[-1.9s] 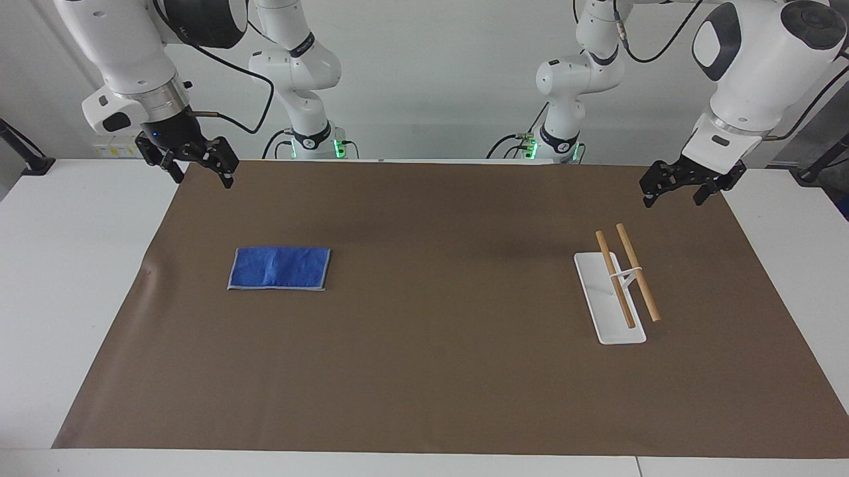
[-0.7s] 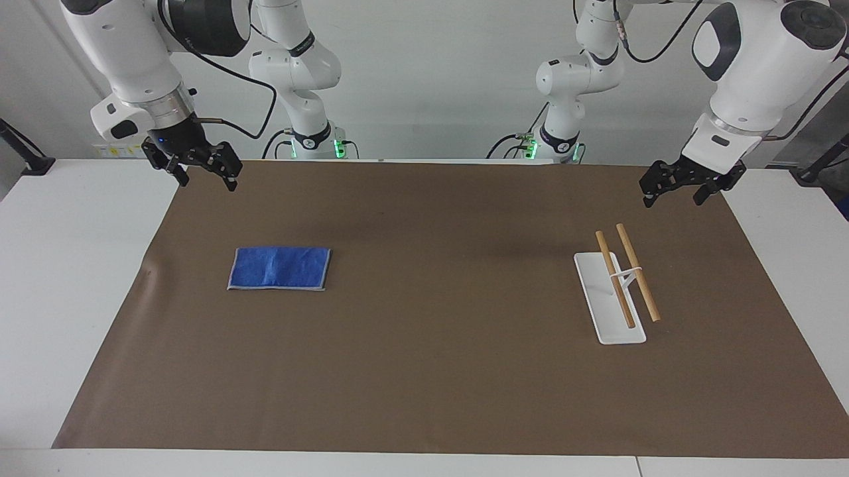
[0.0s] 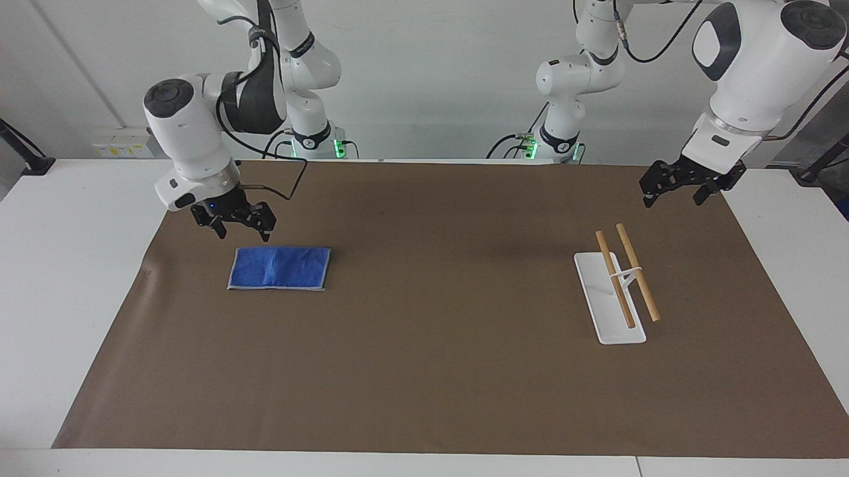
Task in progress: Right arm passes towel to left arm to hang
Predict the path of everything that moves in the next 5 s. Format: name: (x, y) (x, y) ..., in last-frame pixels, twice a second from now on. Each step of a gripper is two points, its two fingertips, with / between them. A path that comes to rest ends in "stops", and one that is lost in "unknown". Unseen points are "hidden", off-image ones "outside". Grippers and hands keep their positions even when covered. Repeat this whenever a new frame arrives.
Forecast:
blue towel: (280, 268) (280, 268) (280, 268) (280, 268) (279, 271) (288, 280) (318, 277) (336, 273) (376, 266) (416, 260) (447, 257)
robot's left gripper: (650, 203)/(696, 201) (650, 203)/(696, 201) (650, 203)/(696, 201) (650, 203)/(696, 201) (650, 203)/(696, 201) (650, 203)/(696, 201) (650, 203)/(696, 201) (650, 203)/(696, 201) (650, 203)/(696, 201) (646, 200)/(693, 197) (611, 212)/(641, 203)
robot's right gripper: (225, 236)/(265, 239) (253, 266)/(289, 267) (259, 269)/(294, 269) (258, 272)/(292, 271) (270, 276)/(279, 276) (277, 278)/(279, 278) (301, 273)/(302, 273) (349, 263)/(350, 263) (378, 259)/(378, 260) (417, 253)/(417, 253) (441, 253)/(441, 253)

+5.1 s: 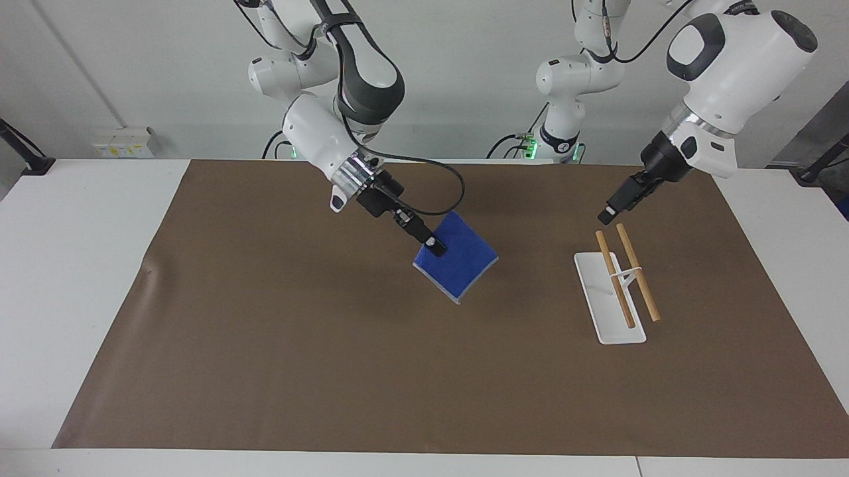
blue towel: (455, 257) (467, 254) (476, 252) (482, 250) (486, 248) (487, 249) (486, 249) (491, 248) (496, 252) (558, 280) (605, 292)
robot's left gripper: (606, 220)/(627, 207) (585, 243)/(582, 223) (546, 249)/(539, 230) (537, 256)/(528, 237) (526, 260)/(519, 242) (526, 260)/(518, 243) (519, 261)/(515, 252) (514, 257)/(514, 257) (529, 263)/(529, 263) (589, 281)/(588, 280) (648, 288)/(647, 288)
robot's right gripper: (442, 253)/(443, 253) (454, 251)/(454, 251) (463, 246)/(464, 246) (468, 243)/(469, 243) (473, 242)/(473, 242) (476, 242)/(476, 242) (479, 240)/(480, 240) (477, 241)/(478, 241) (469, 244)/(475, 243) (406, 271)/(428, 264) (344, 298)/(376, 289)

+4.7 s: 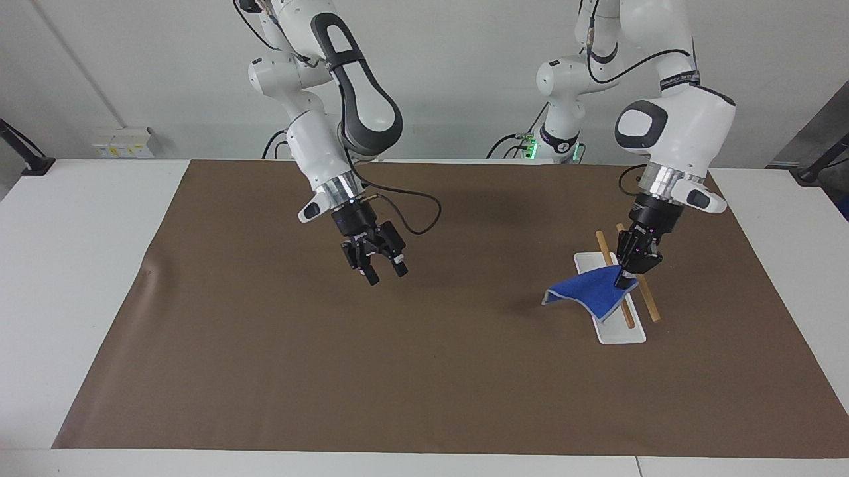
blue towel: (592, 291) (616, 292) (641, 292) (647, 293) (636, 297) (629, 300) stops
robot's left gripper: (622, 287)/(622, 286) (666, 287)/(666, 286) (710, 283)/(709, 283) (693, 284)/(692, 283) (678, 284)/(675, 281) (693, 286)/(672, 266) (718, 269)/(700, 242) (695, 225)/(703, 197) (673, 195)/(713, 180) (672, 187)/(719, 182) (668, 192)/(711, 186)
robot's right gripper: (374, 285)/(400, 277) (318, 306)/(354, 296) (273, 307)/(314, 297) (241, 277)/(284, 274) (217, 218)/(259, 221) (185, 172)/(228, 177) (177, 175)/(222, 180) stops

